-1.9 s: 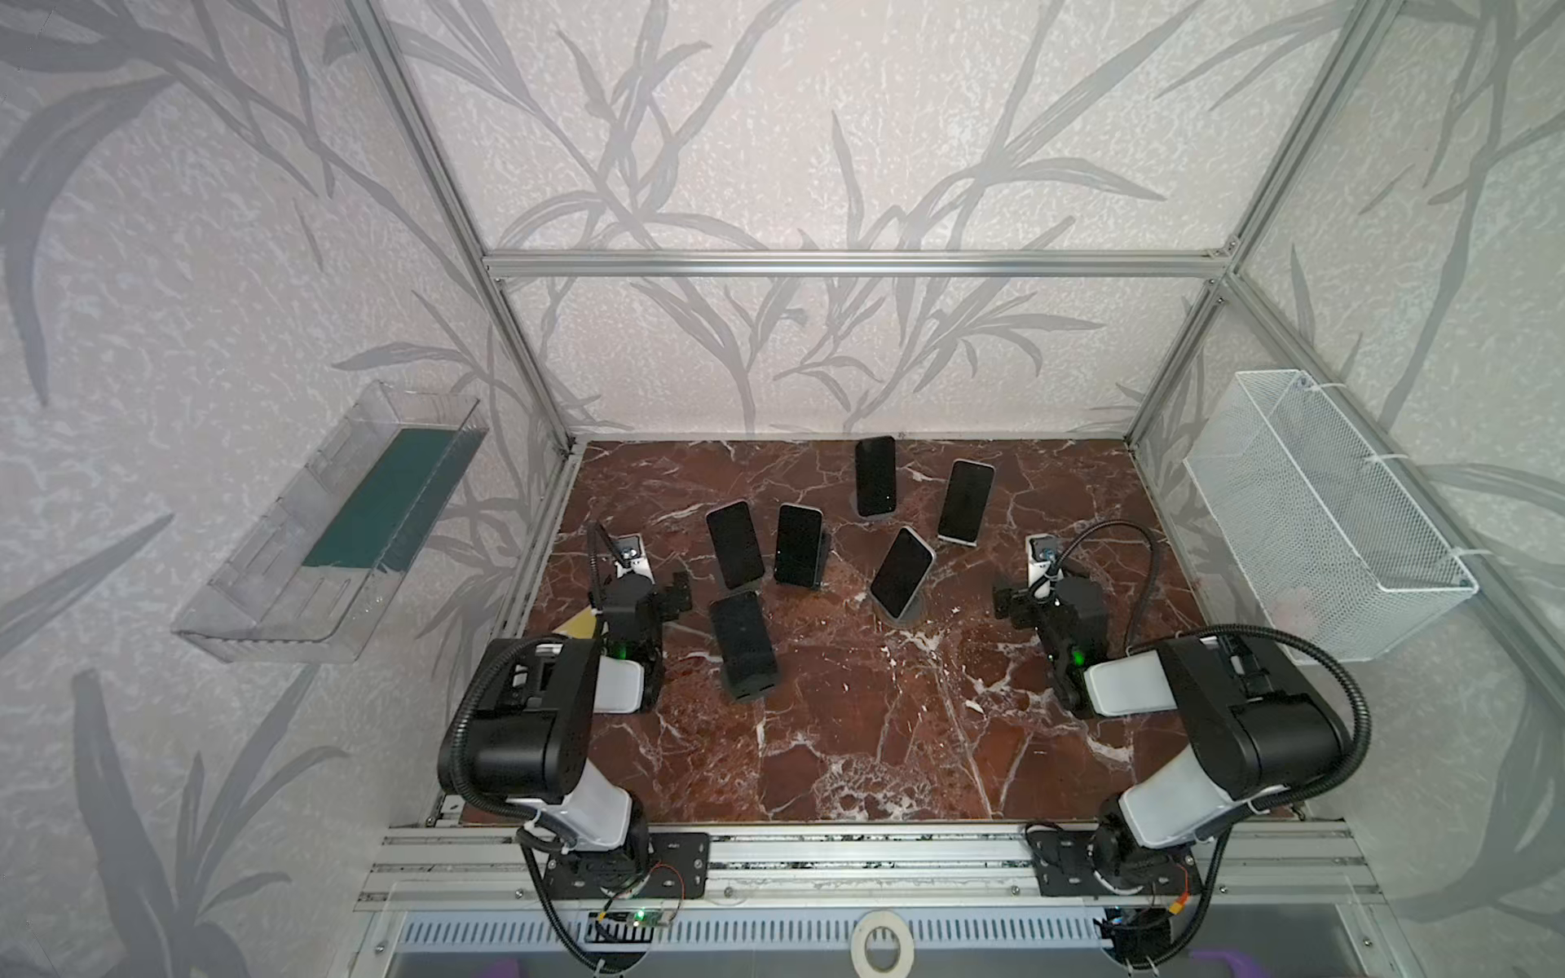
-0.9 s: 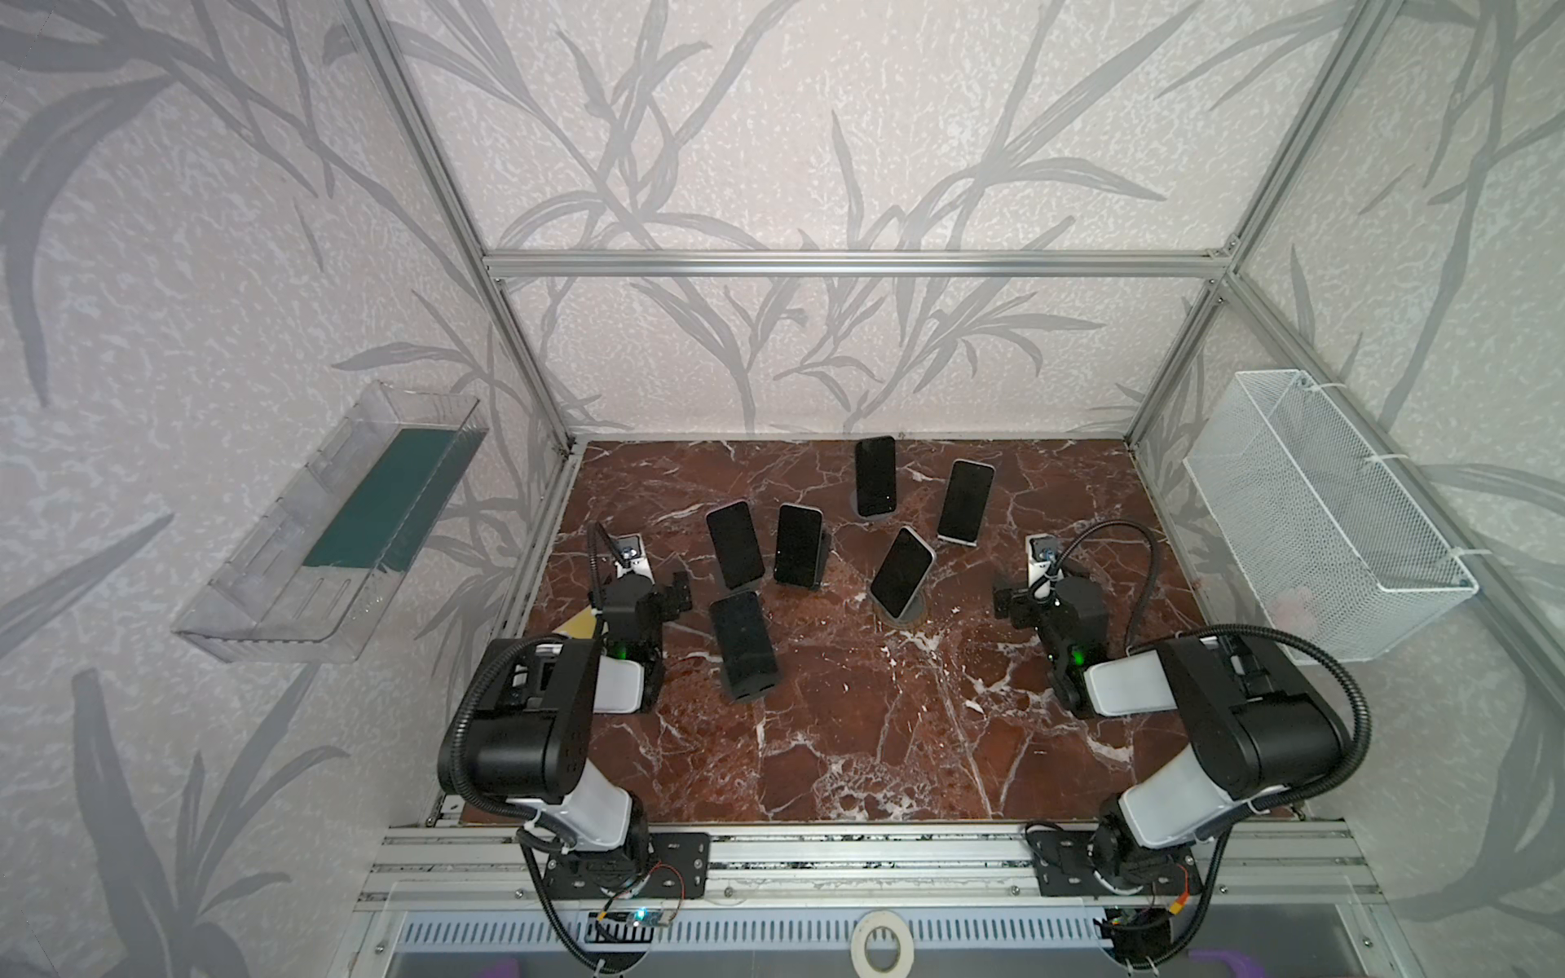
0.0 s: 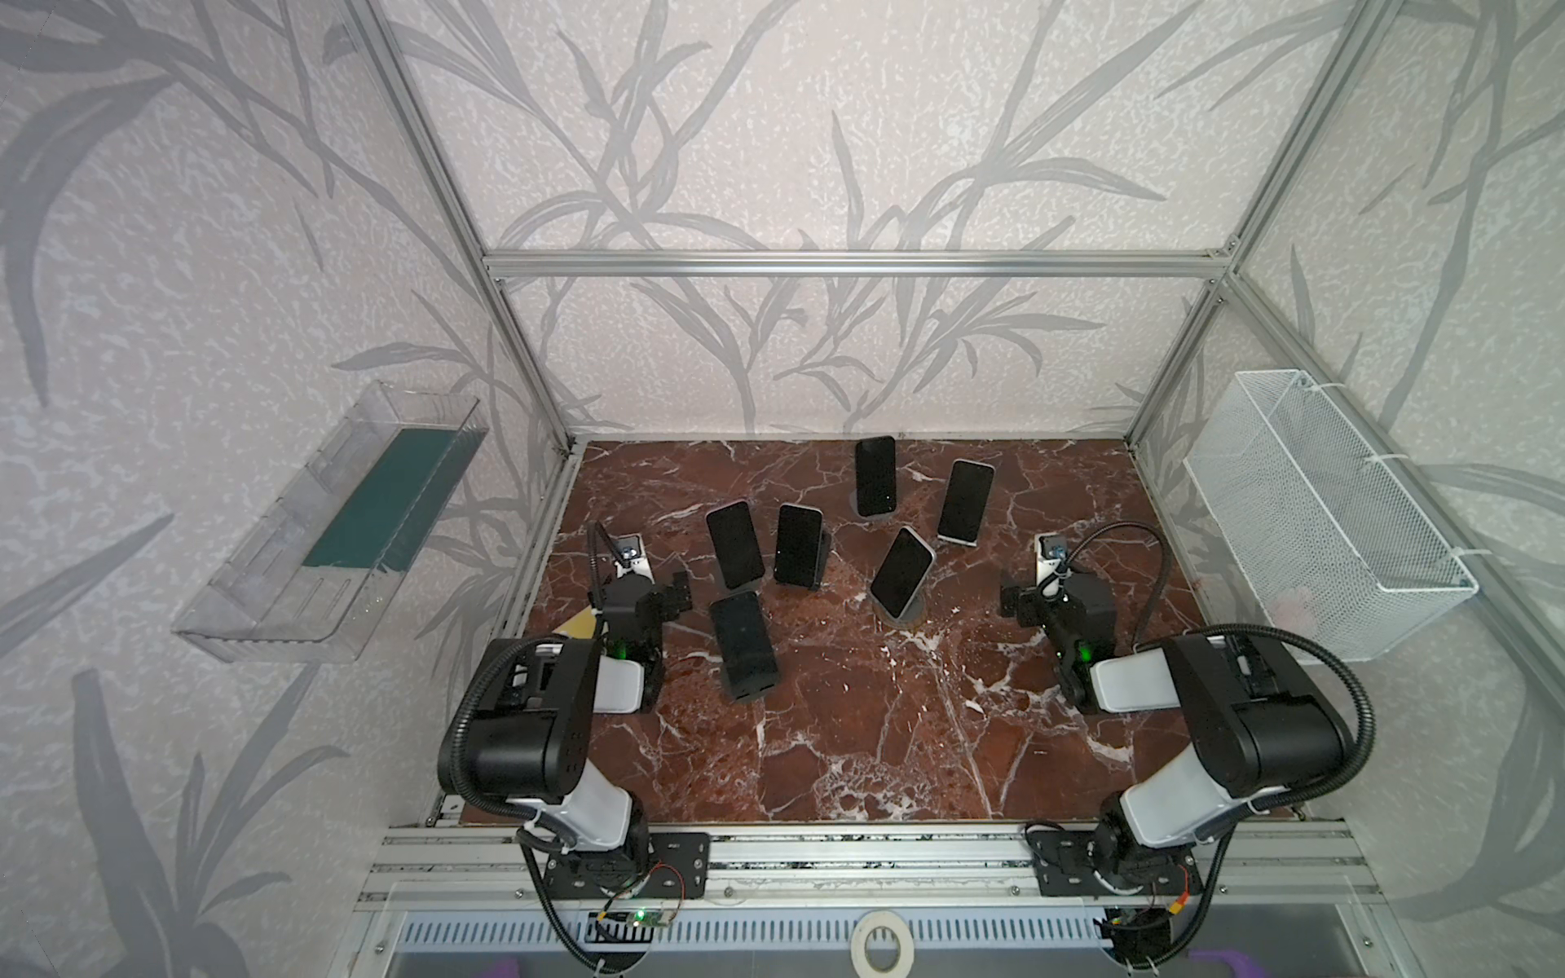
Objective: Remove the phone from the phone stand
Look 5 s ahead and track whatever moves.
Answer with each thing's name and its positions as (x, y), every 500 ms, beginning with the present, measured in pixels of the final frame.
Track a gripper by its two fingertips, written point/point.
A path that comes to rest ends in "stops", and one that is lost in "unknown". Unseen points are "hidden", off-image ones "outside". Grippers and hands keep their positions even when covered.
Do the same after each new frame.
robot's left gripper: (612, 575)/(672, 566) (577, 524)/(645, 510) (548, 489)/(611, 452) (599, 456)/(637, 420) (647, 475)/(682, 442) (652, 487)/(683, 448) (636, 487)/(666, 449) stops
robot's right gripper: (1002, 573)/(1060, 565) (1015, 535)/(1079, 532) (1061, 524)/(1117, 552) (1056, 534)/(1111, 563) (1043, 536)/(1101, 555) (887, 588)/(955, 571) (742, 599)/(810, 567) (699, 623)/(764, 593) stops

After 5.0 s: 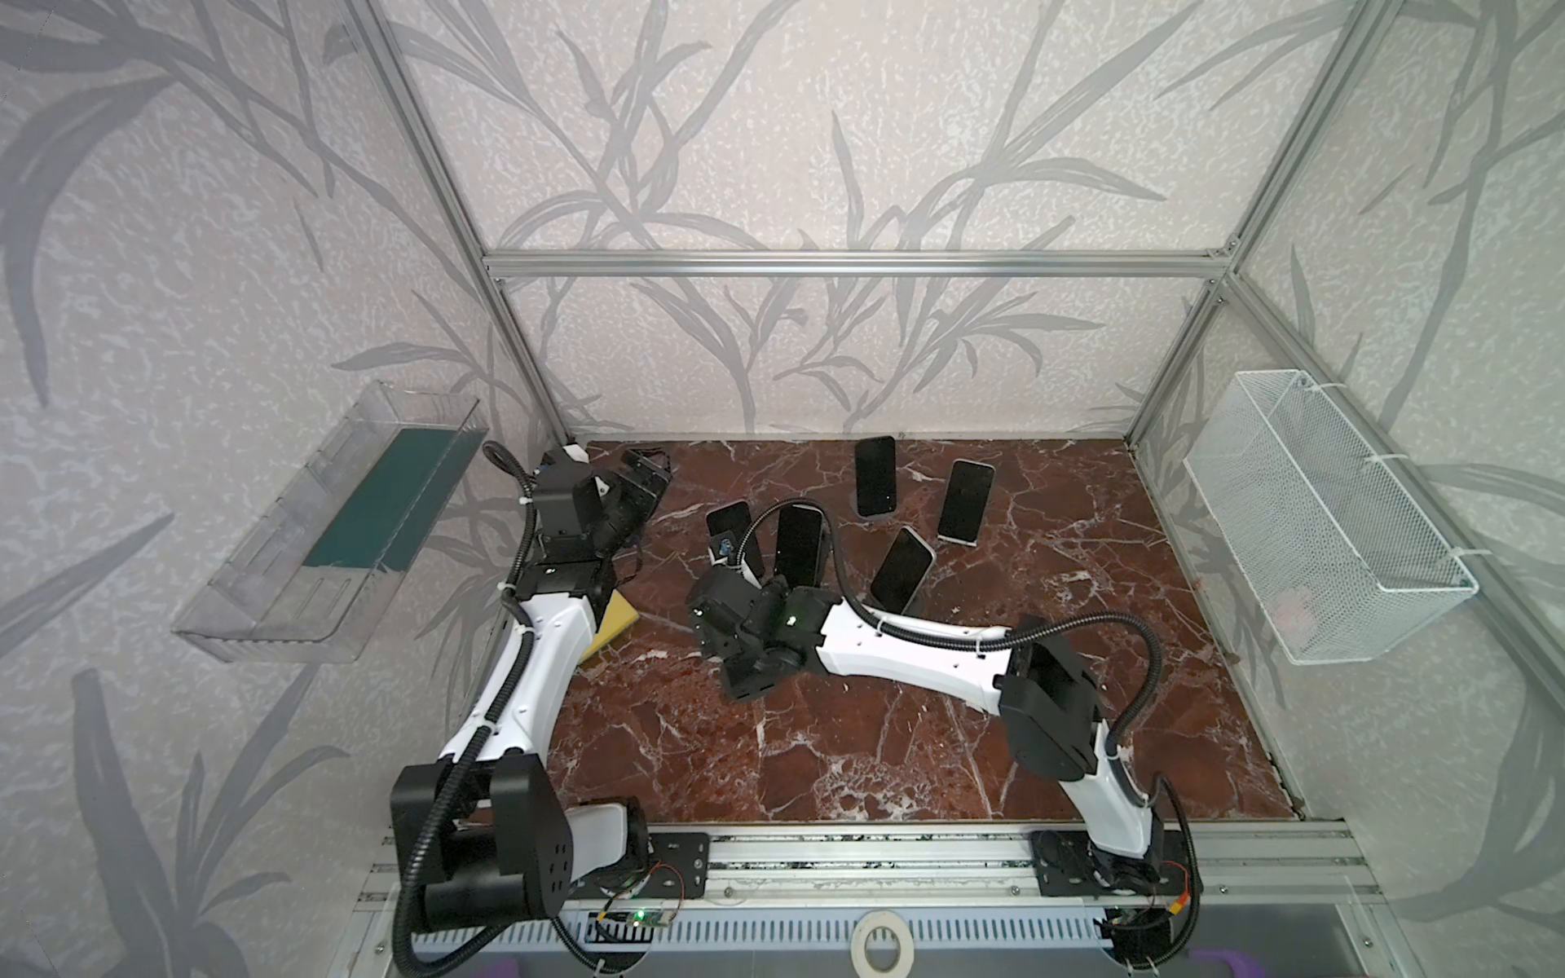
black phone: (743, 638) (743, 638) (743, 638) (743, 638) (744, 638) (746, 638) (773, 641) (936, 614) (1000, 637) (1027, 651) (1020, 641)
robot's left gripper: (646, 494)/(667, 451) (648, 491)/(665, 448) (648, 491)/(664, 450) (649, 492)/(663, 452) (649, 492)/(663, 452) (651, 485)/(664, 448) (674, 481)/(687, 446) (719, 476)/(734, 446) (751, 468)/(765, 441) (844, 510)/(866, 490) (860, 532)/(887, 513)
robot's right gripper: (702, 615)/(760, 593) (706, 617)/(761, 595) (708, 616)/(761, 596) (711, 621)/(755, 601) (712, 627)/(754, 604) (710, 620)/(753, 597) (739, 610)/(783, 586) (906, 573)/(956, 563) (1007, 608)/(1056, 610) (1005, 612)/(1052, 615) (997, 608)/(1043, 611)

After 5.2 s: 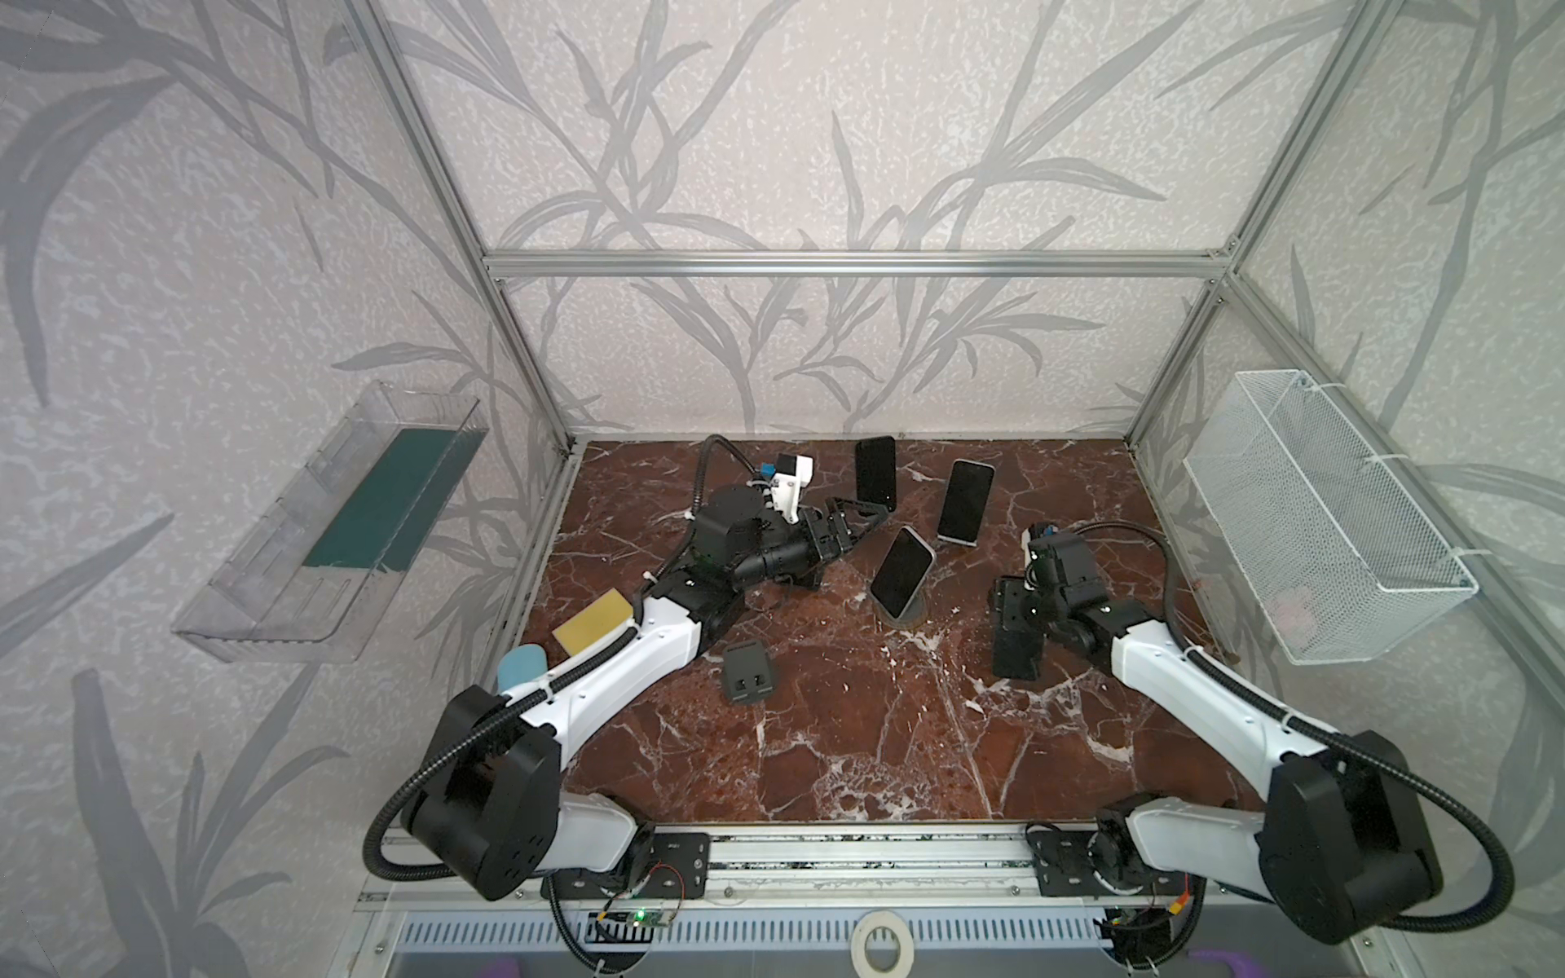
black phone: (1017, 633) (1003, 638) (995, 648) stops
robot's left gripper: (859, 535)/(887, 515) (857, 538)/(888, 520) (844, 531)/(881, 520) (827, 520)/(868, 511) (813, 510)/(856, 501) (774, 504)/(823, 495) (769, 503)/(819, 493) (768, 502)/(818, 492) (755, 499)/(808, 489) (674, 522)/(725, 491) (641, 534)/(684, 491)
robot's right gripper: (991, 597)/(1035, 601) (976, 606)/(1017, 608) (964, 619)/(1005, 621) (963, 628)/(1003, 630) (965, 633)/(1007, 633) (963, 633)/(1007, 633) (961, 629)/(1004, 629) (961, 625)/(1008, 625) (978, 585)/(1028, 588) (949, 612)/(998, 607) (878, 654)/(930, 636)

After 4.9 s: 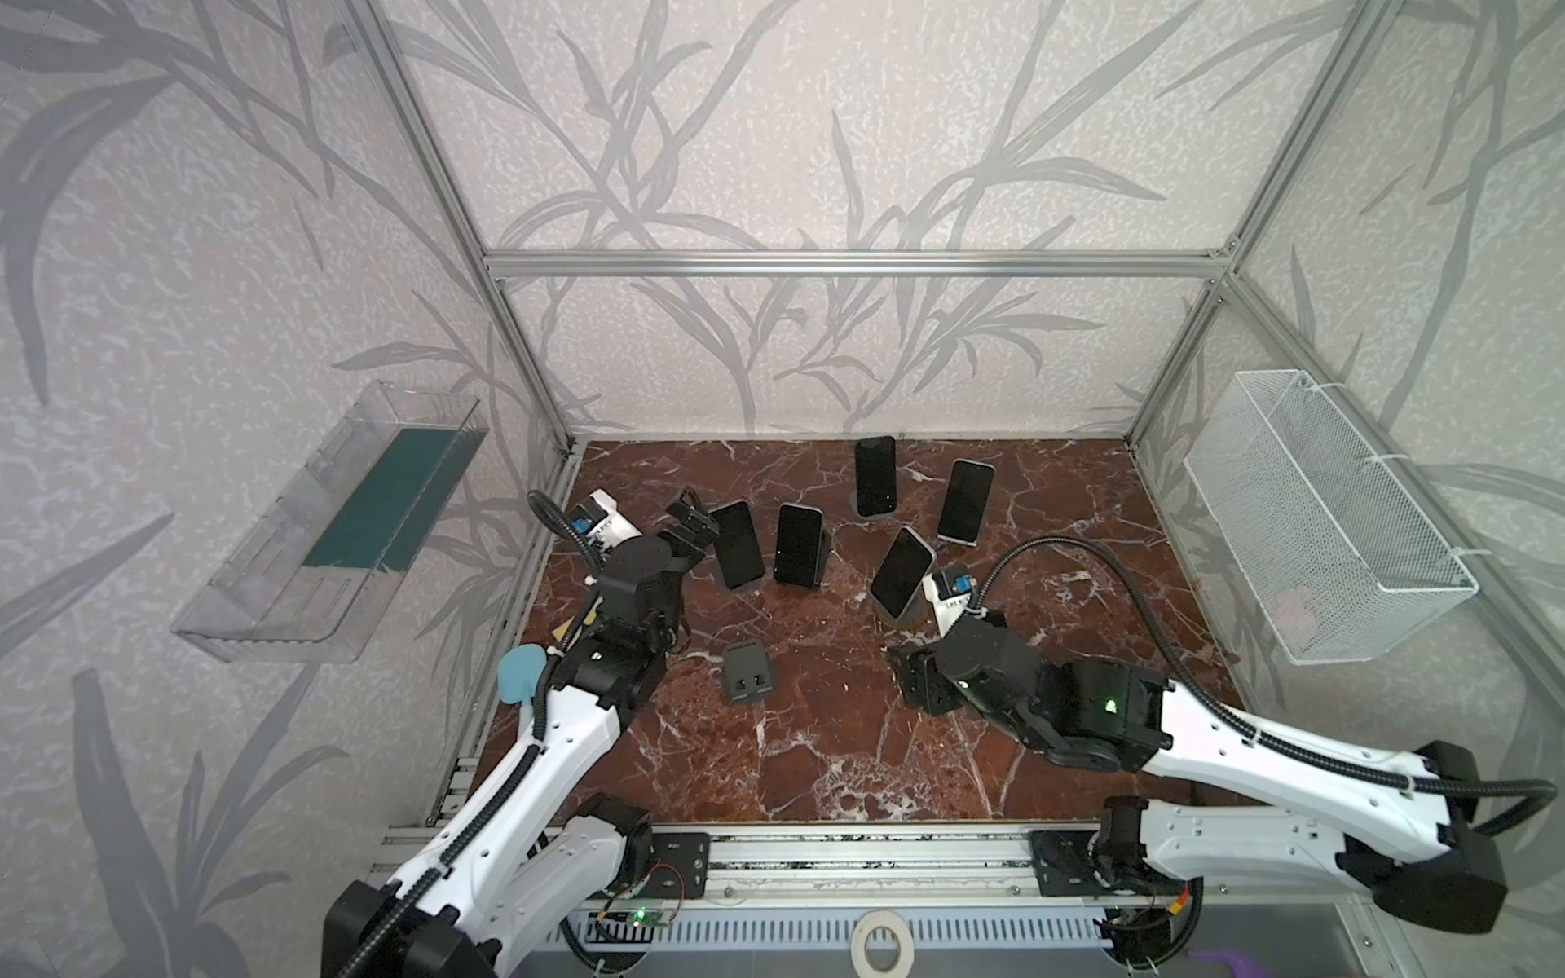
robot's left gripper: (643, 530)/(689, 489) (650, 530)/(685, 485) (643, 530)/(674, 484) (674, 534)/(701, 492) (652, 525)/(680, 483) (642, 529)/(668, 484) (650, 528)/(672, 483) stops
robot's right gripper: (890, 653)/(941, 638) (892, 655)/(947, 636) (899, 656)/(960, 627) (870, 614)/(936, 588) (770, 635)/(825, 603) (706, 666)/(766, 636) (720, 670)/(767, 647) (731, 672)/(765, 650) (732, 669)/(778, 641) (722, 665)/(785, 643) (770, 687)/(826, 658)

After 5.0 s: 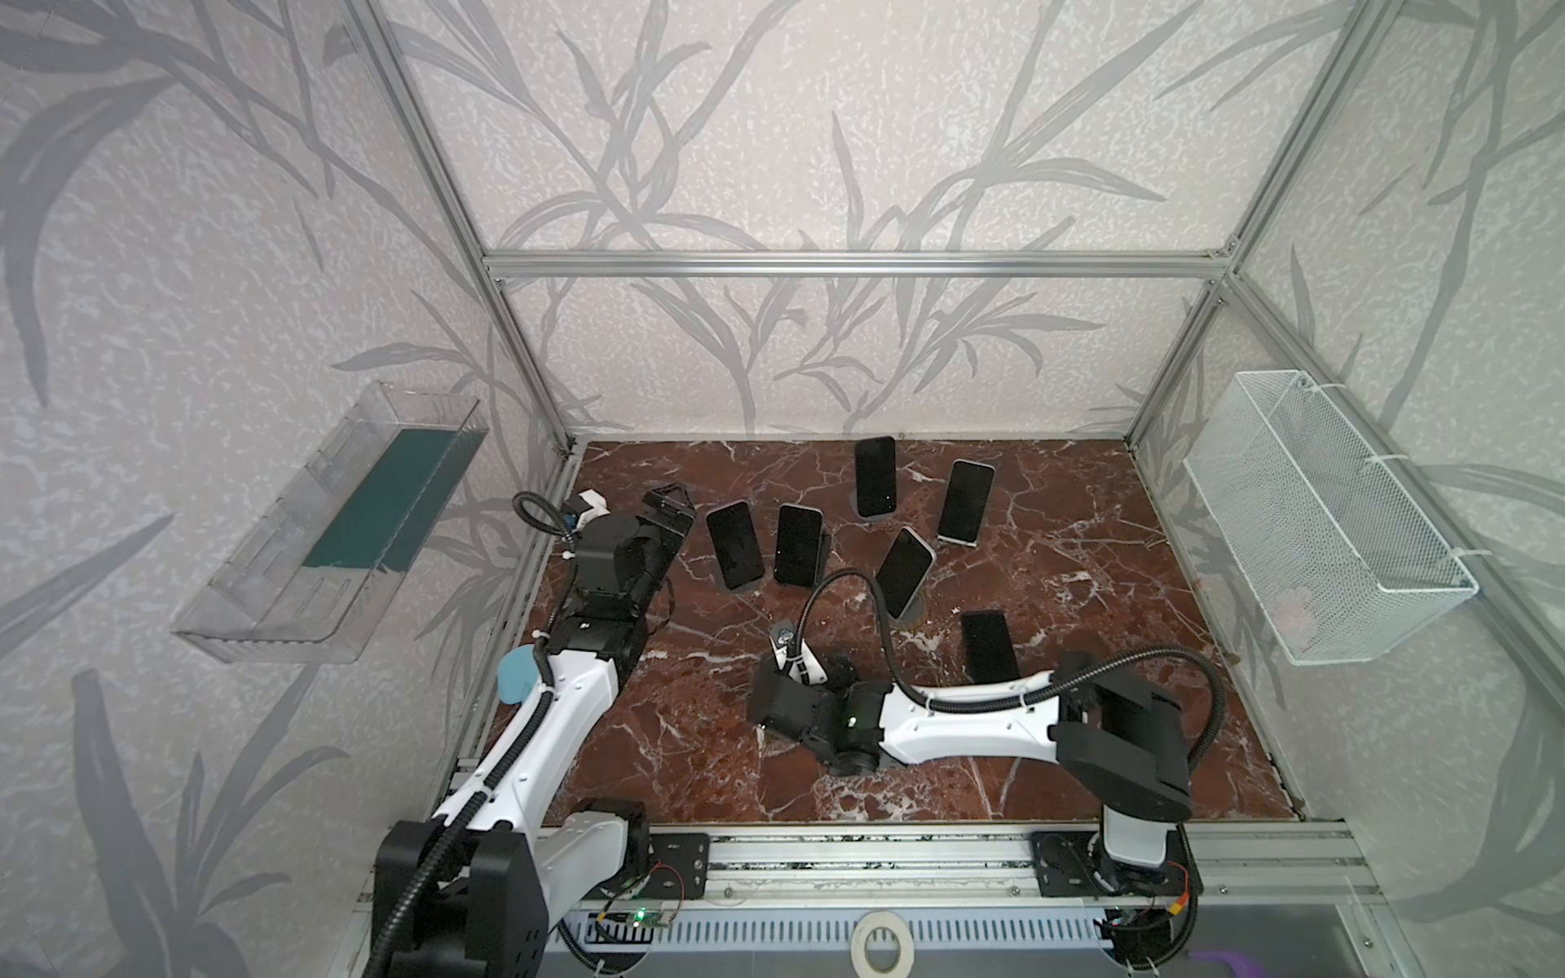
grey phone stand: hidden (780, 687) (775, 687) (777, 686) (791, 673) (871, 639) (989, 573) (1056, 522) (1056, 492) (1040, 489) (1037, 491)
robot's left gripper: (658, 529)/(680, 485) (660, 529)/(683, 486) (659, 529)/(683, 486) (659, 529)/(683, 486) (663, 526)/(685, 485) (675, 524)/(700, 485) (716, 516)/(748, 487) (725, 518)/(758, 490) (743, 527)/(773, 497) (752, 531)/(780, 501) (769, 517)/(799, 490)
robot's right gripper: (770, 687)/(826, 658) (755, 680)/(806, 639) (752, 684)/(796, 648) (763, 677)/(793, 653) (766, 663)/(797, 638) (848, 653)/(882, 629) (983, 570)/(1027, 558) (1058, 503)/(1101, 508) (1052, 471)/(1086, 478) (1026, 475)/(1057, 480) (1018, 475)/(1065, 483)

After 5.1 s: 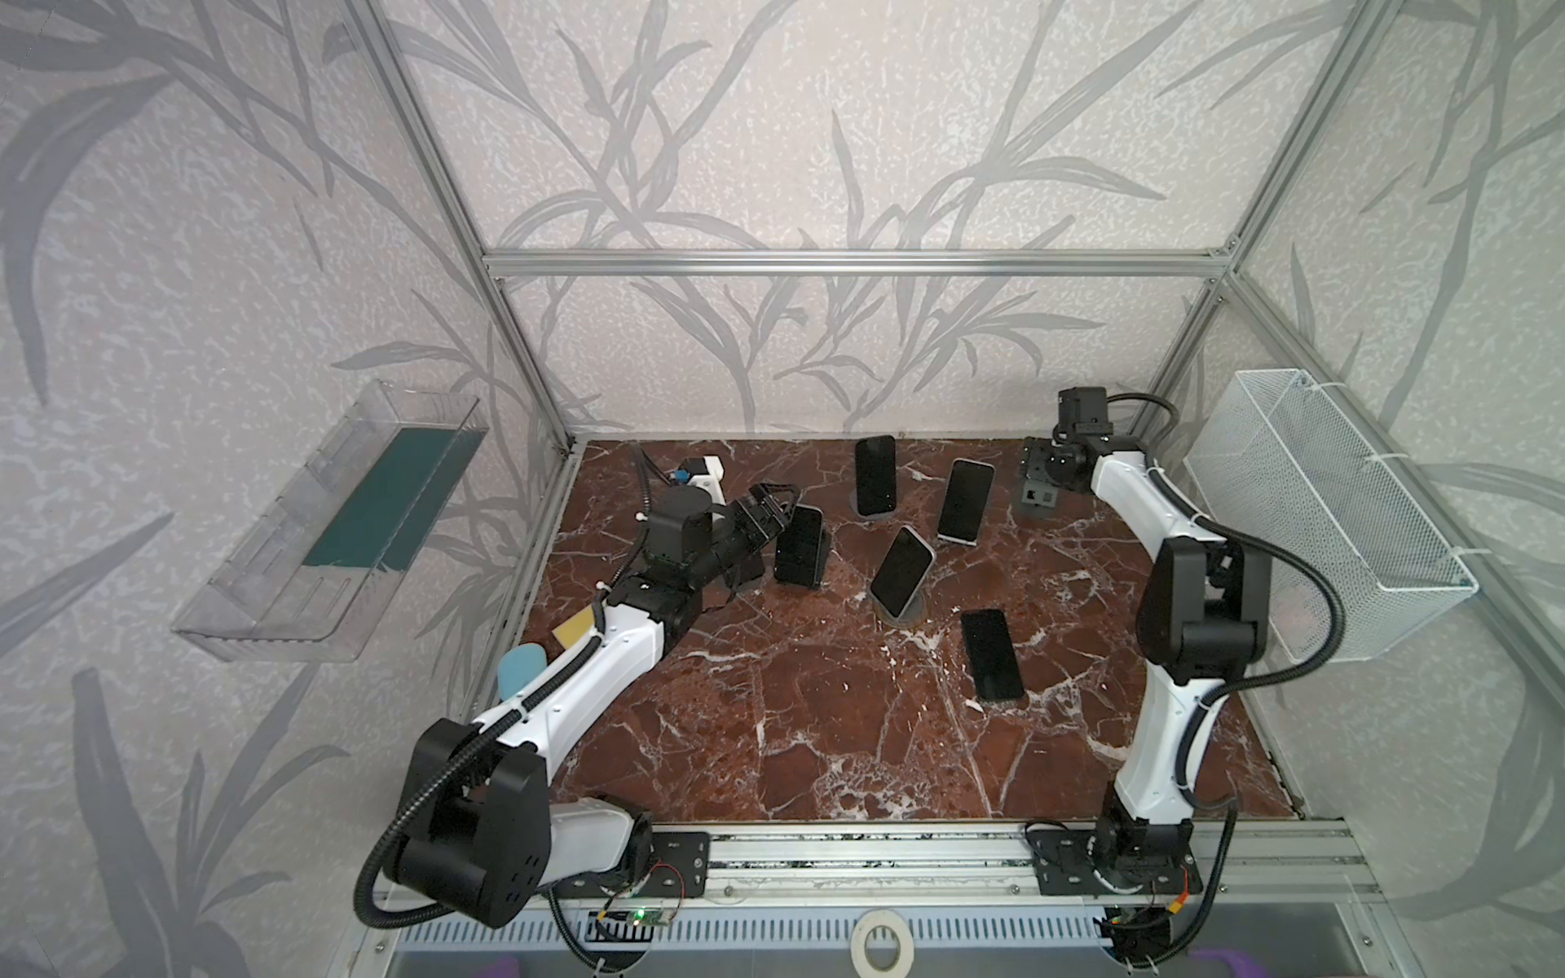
robot's right gripper: (1023, 463)/(1070, 474) (981, 510)/(1032, 524) (984, 485)/(1044, 504) (956, 450)/(1016, 466) (950, 443)/(1006, 459) (945, 453)/(1000, 468) (944, 456)/(996, 469) (947, 469)/(991, 479) (951, 470)/(991, 480) (946, 466)/(987, 471) (956, 464)/(999, 469)

